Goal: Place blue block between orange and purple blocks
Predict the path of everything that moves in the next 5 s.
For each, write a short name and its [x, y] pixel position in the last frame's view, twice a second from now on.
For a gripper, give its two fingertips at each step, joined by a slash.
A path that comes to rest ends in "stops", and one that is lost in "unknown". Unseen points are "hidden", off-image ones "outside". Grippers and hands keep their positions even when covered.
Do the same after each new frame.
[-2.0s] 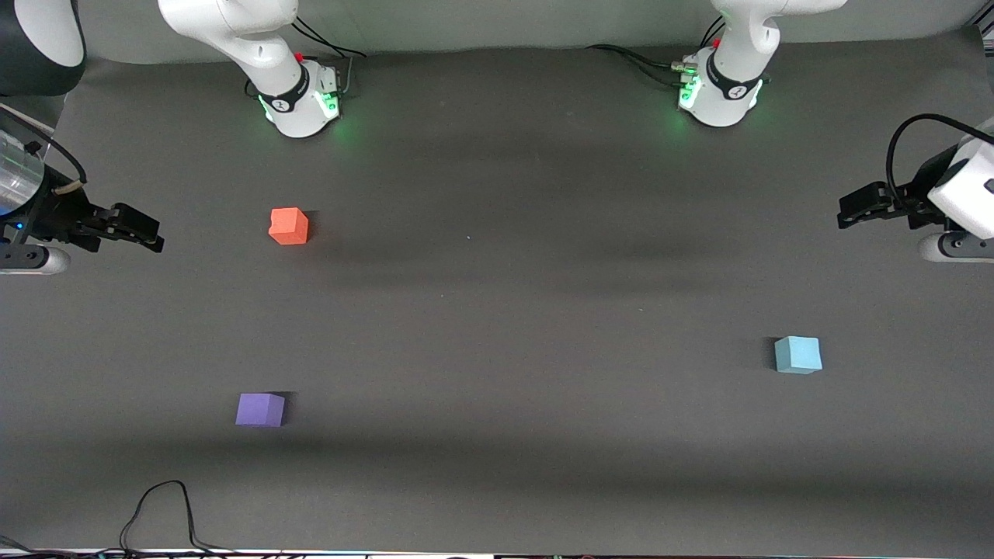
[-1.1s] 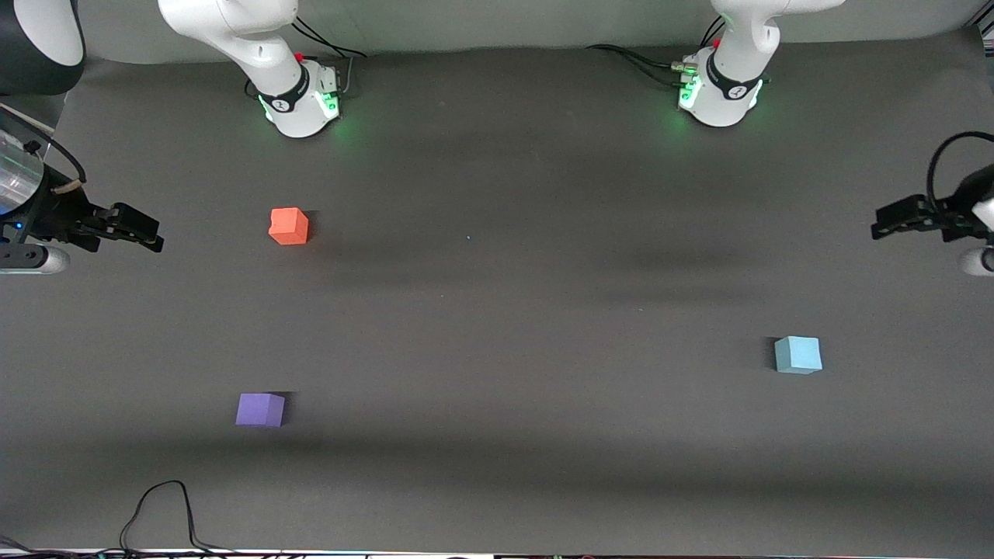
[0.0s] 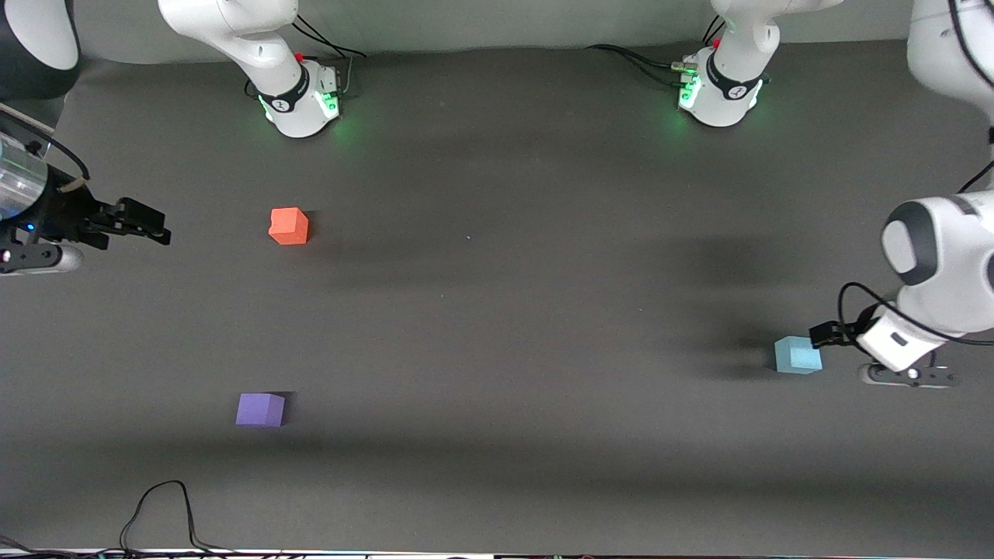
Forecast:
light blue block: [798, 354] [798, 354] [801, 355] [825, 346] [853, 329] hidden hidden hidden hidden hidden [469, 264]
robot's left gripper: [818, 344]/[868, 346] [783, 361]/[828, 364] [787, 365]/[813, 367] [813, 363]/[841, 364] [778, 325]/[809, 322] [540, 272]/[568, 267] [460, 261]/[483, 258] [457, 272]/[479, 271] [455, 283]/[496, 278] [551, 294]/[604, 285] [744, 288]/[799, 284]
robot's right gripper: [109, 244]/[166, 239] [118, 259]/[174, 255] [118, 259]/[173, 255] [115, 258]/[171, 255] [115, 263]/[171, 259] [119, 263]/[174, 258] [136, 262]/[191, 256] [139, 262]/[194, 255] [155, 261]/[209, 253] [254, 261]/[305, 249] [404, 263]/[448, 253]

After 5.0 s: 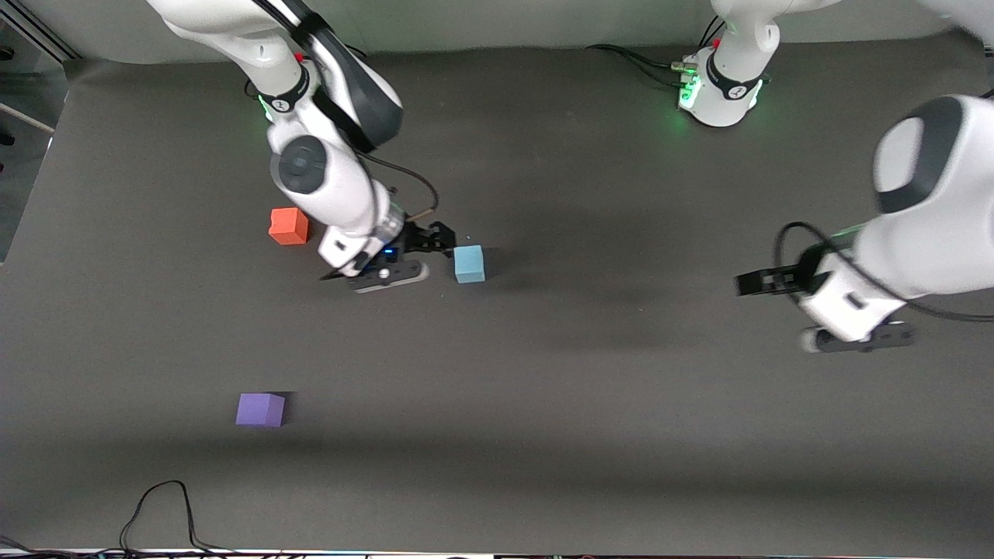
light blue block: [469, 264] [469, 264] [469, 264] [469, 264] [469, 264] [395, 291] [295, 313] stops
robot's left gripper: [744, 288]/[799, 284] [831, 258]/[890, 257] [835, 254]/[897, 253] [827, 240]/[891, 240] [833, 233]/[898, 232] stops
robot's right gripper: [404, 263]/[448, 253] [431, 259]/[472, 252] [439, 263]/[478, 257] [447, 262]/[485, 257] [456, 264]/[479, 261] [398, 281]/[422, 280] [270, 312]/[294, 310] [271, 314]/[291, 311] [272, 311]/[297, 307] [251, 316]/[291, 308] [201, 282]/[250, 271]

